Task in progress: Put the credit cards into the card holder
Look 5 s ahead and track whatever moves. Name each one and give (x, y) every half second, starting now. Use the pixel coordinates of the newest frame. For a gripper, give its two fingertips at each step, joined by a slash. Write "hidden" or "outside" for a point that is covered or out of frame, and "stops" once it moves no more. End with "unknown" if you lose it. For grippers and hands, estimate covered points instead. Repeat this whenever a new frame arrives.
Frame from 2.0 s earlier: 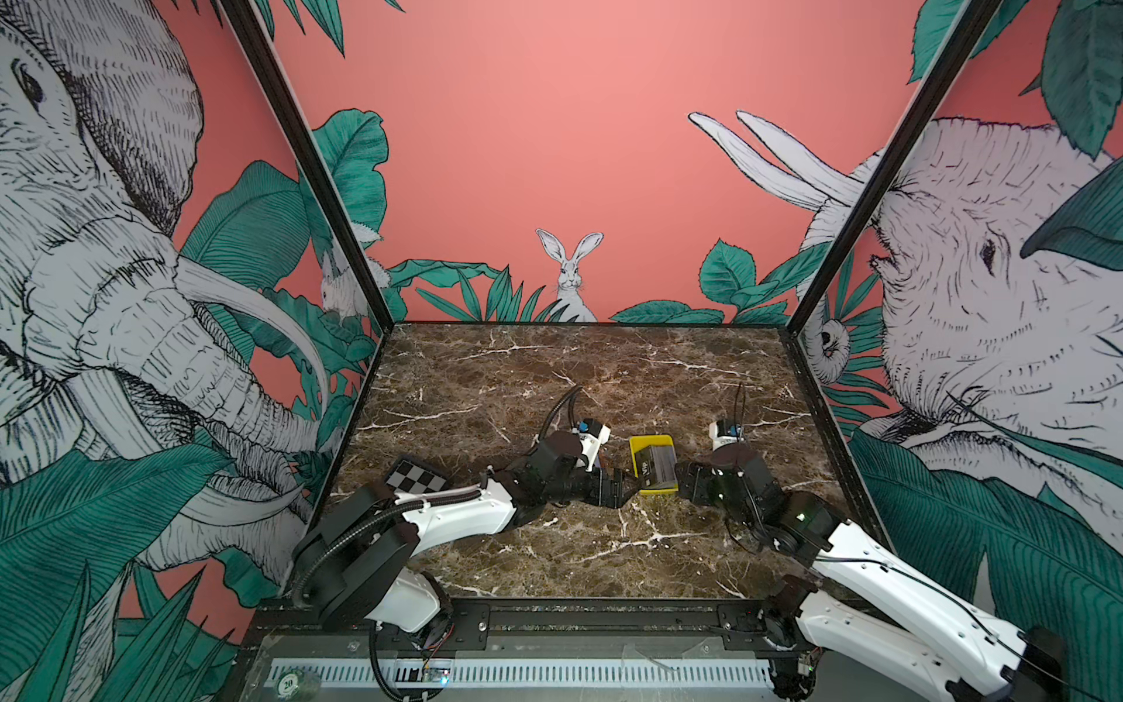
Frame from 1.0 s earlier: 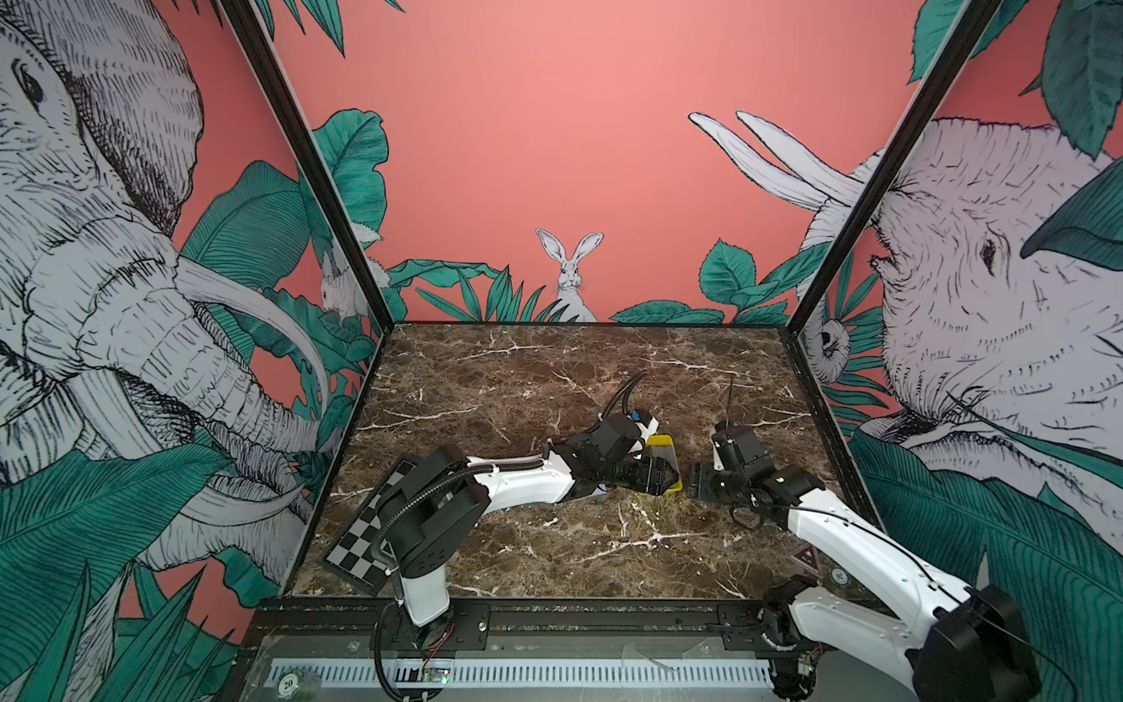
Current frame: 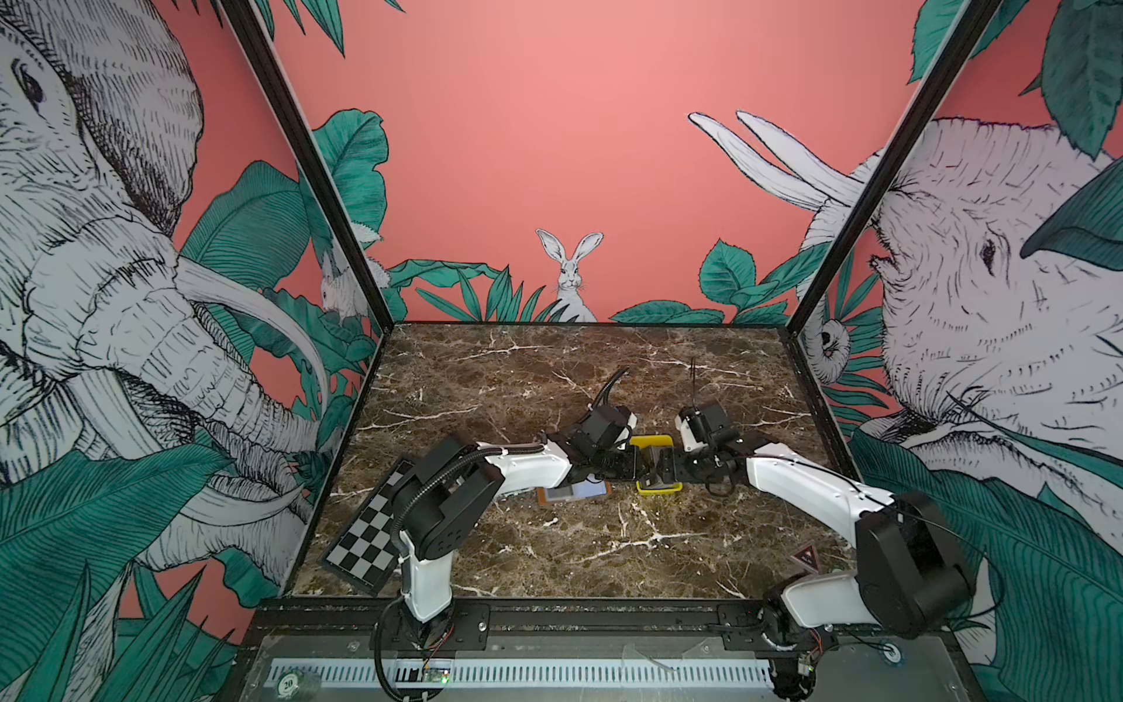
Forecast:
black credit card: (649, 465) (649, 465) (651, 464) (652, 463) (651, 463) (651, 463) (651, 462) (650, 457) (649, 450) (648, 444) (634, 430)
robot's left gripper: (642, 468)/(649, 468) (644, 461)/(650, 461) (641, 464)/(645, 464) (643, 464)/(648, 465) (644, 465)/(650, 465) (644, 465)/(650, 465) (645, 465)/(650, 465) (637, 464)/(646, 464) (626, 460)/(636, 461) (610, 461)/(620, 459) (605, 446)/(613, 443)
robot's right gripper: (657, 470)/(689, 470) (651, 467)/(682, 468) (651, 466)/(681, 467) (655, 463)/(686, 463) (661, 462)/(686, 463) (656, 467)/(664, 468) (654, 469)/(656, 469) (658, 465)/(660, 465) (661, 456)/(662, 456) (654, 448)/(655, 449) (635, 438)/(636, 438)

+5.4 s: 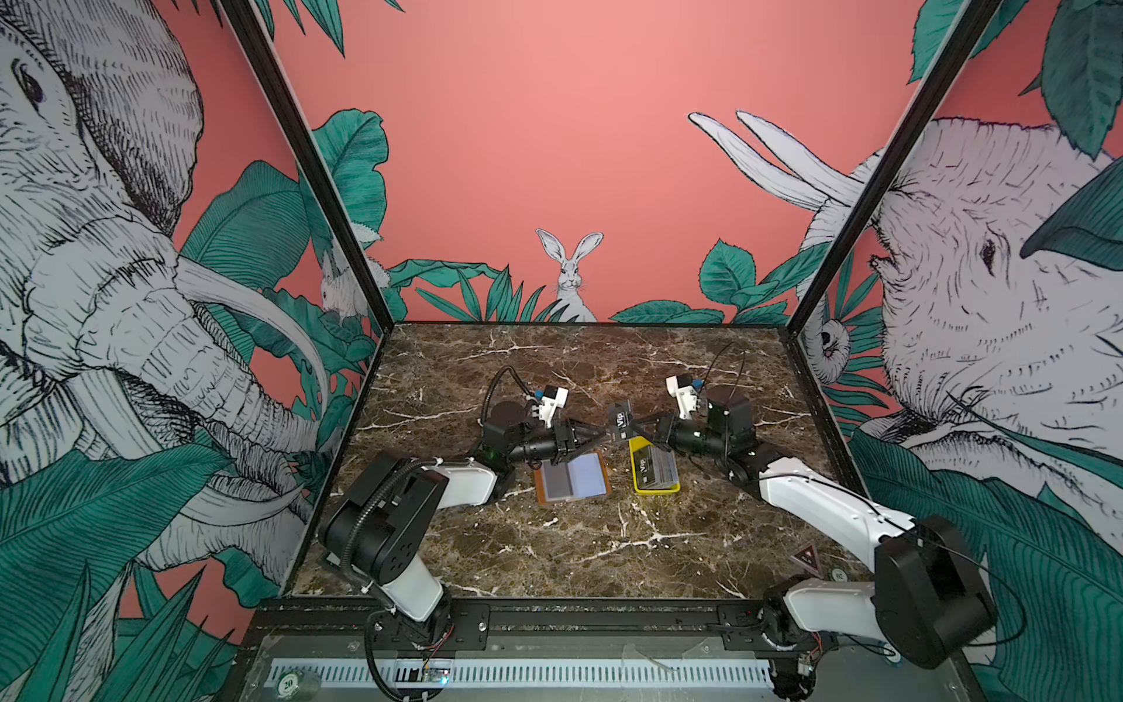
black credit card: (623, 419) (614, 423) (611, 428) (598, 441) (578, 453) (559, 465) (552, 472) stops
robot's left gripper: (600, 439)/(605, 433) (603, 438)/(606, 432) (605, 435)/(606, 433) (601, 444)/(601, 444) (574, 463)/(574, 463) (552, 474)/(552, 474) (547, 481)/(547, 481) (549, 483)/(549, 483) (554, 477)/(554, 477) stops
robot's right gripper: (630, 425)/(630, 426) (623, 430)/(623, 431) (621, 437)/(621, 437) (626, 446)/(634, 450) (625, 470)/(638, 470) (615, 478)/(625, 477) (610, 481)/(615, 480) (606, 484)/(610, 484) stops

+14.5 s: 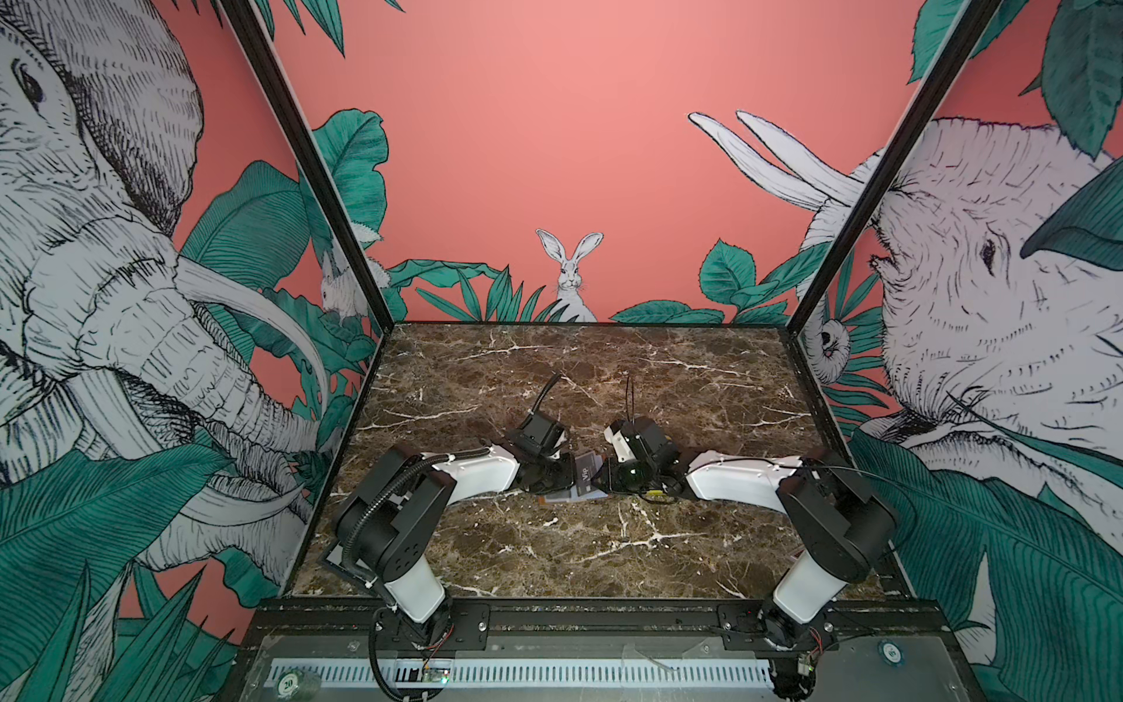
robot's left gripper: (574, 482)/(576, 482) (545, 458)/(550, 456) (538, 458)/(545, 455) (559, 464)/(566, 462) (593, 470)/(600, 469) (617, 462)/(625, 461) (630, 461)/(635, 460) (641, 461)/(647, 460) stops
robot's right gripper: (591, 483)/(596, 484) (577, 483)/(584, 483) (571, 482)/(580, 481) (613, 460)/(623, 460) (666, 451)/(677, 451) (671, 459)/(690, 460) (657, 470)/(681, 472) (654, 470)/(678, 472) (648, 469)/(671, 471) stops

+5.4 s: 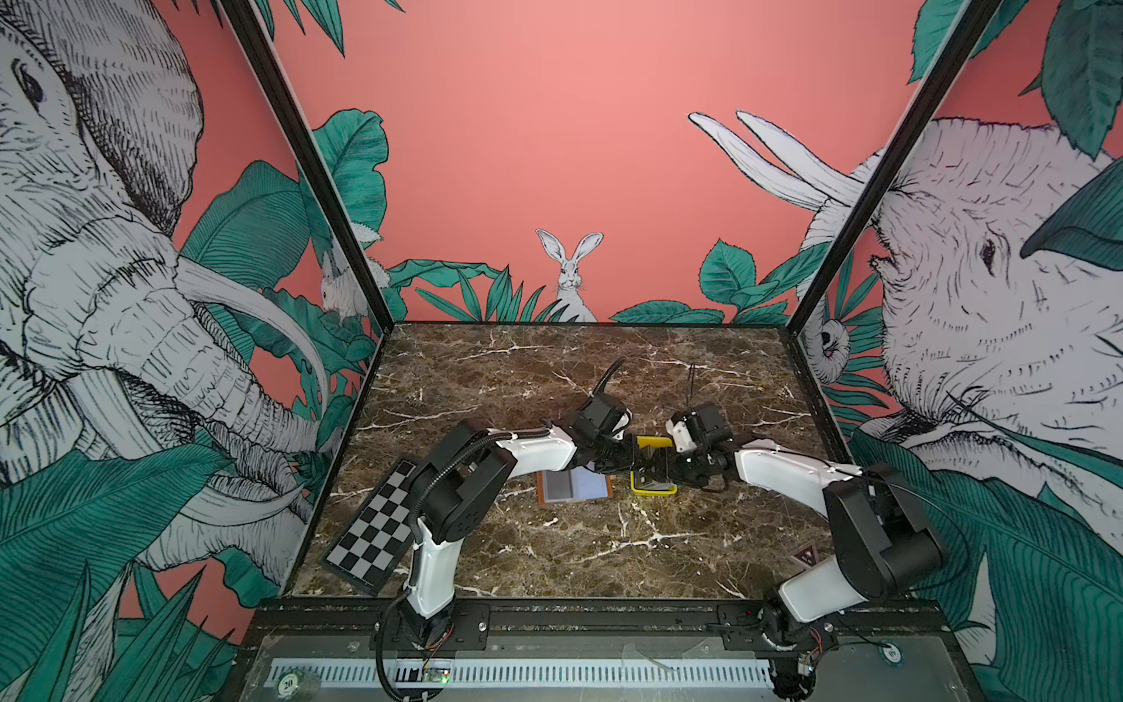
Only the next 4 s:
robot's left gripper: (642, 465)/(647, 464) (643, 465)/(647, 464) (644, 467)/(647, 466) (646, 468)/(650, 467) (646, 468)/(650, 467) (646, 468)/(650, 467) (646, 466)/(650, 466) (637, 457)/(642, 456) (604, 476)/(611, 474)

